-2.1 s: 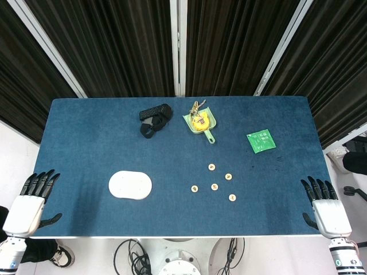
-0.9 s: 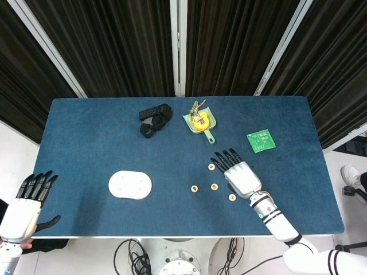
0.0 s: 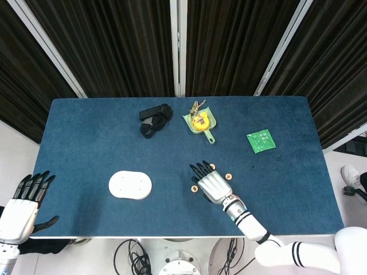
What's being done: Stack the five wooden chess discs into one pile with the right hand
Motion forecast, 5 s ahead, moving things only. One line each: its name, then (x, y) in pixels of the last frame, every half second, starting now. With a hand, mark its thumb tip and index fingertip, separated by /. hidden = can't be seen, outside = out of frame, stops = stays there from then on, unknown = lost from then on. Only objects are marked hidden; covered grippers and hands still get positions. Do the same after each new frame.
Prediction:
wooden chess disc: (194, 188) (194, 188) (195, 188) (204, 183) (216, 184) stops
right robot hand: (204, 194)/(192, 178) (197, 192)/(190, 180) (197, 192)/(191, 183) (206, 187)/(200, 178) (218, 188)/(212, 179) (217, 190)/(211, 180) (217, 190)/(212, 181) (217, 190)/(211, 181) (218, 190)/(211, 179) (229, 192)/(221, 180) (239, 202)/(232, 190)

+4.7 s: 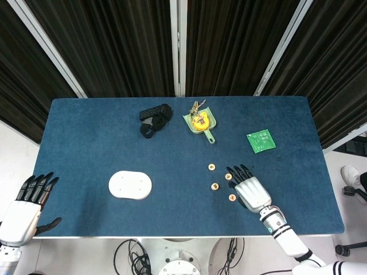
wooden chess disc with red marking: (232, 198) (232, 198) (233, 198) (233, 197) (223, 187) (217, 186) stops
right robot hand: (238, 198)/(231, 186) (240, 204)/(233, 192) (237, 203)/(232, 193) (235, 201)/(231, 192) (225, 191)/(220, 182) (220, 190)/(214, 180) (218, 190)/(212, 180) (218, 190)/(213, 180) (221, 188)/(214, 177) (227, 185)/(221, 173) (231, 182)/(226, 172)

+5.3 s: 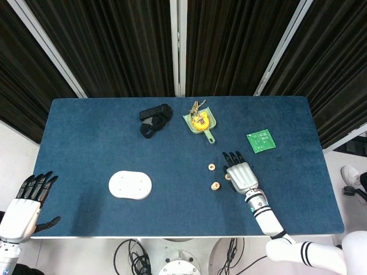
wooden chess disc: (228, 176) (228, 177) (219, 184) (218, 185) stops
wooden chess disc: (212, 167) (212, 167) (212, 167) (212, 167) (212, 167) (212, 167) (212, 167) (212, 167) (211, 167) (213, 167) (218, 176)
right robot hand: (231, 182)/(225, 172) (230, 182)/(225, 172) (221, 189)/(216, 179) (220, 189)/(214, 180) (219, 190)/(213, 180) (219, 185)/(213, 175) (219, 177)/(213, 165) (218, 172)/(210, 159) (214, 171)/(208, 161) (216, 172)/(210, 162) (220, 180)/(214, 170)

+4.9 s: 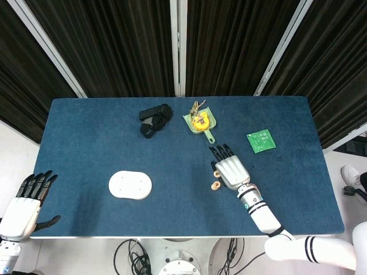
wooden chess disc: (217, 174) (219, 183) (217, 183) stops
right robot hand: (219, 178)/(214, 168) (221, 187)/(215, 178) (219, 188)/(213, 178) (219, 188)/(213, 177) (222, 187)/(214, 174) (229, 187)/(221, 177) (232, 189)/(224, 181) (231, 190)/(222, 181) (229, 190)/(221, 181) (230, 189)/(221, 180) (235, 186)/(225, 175)

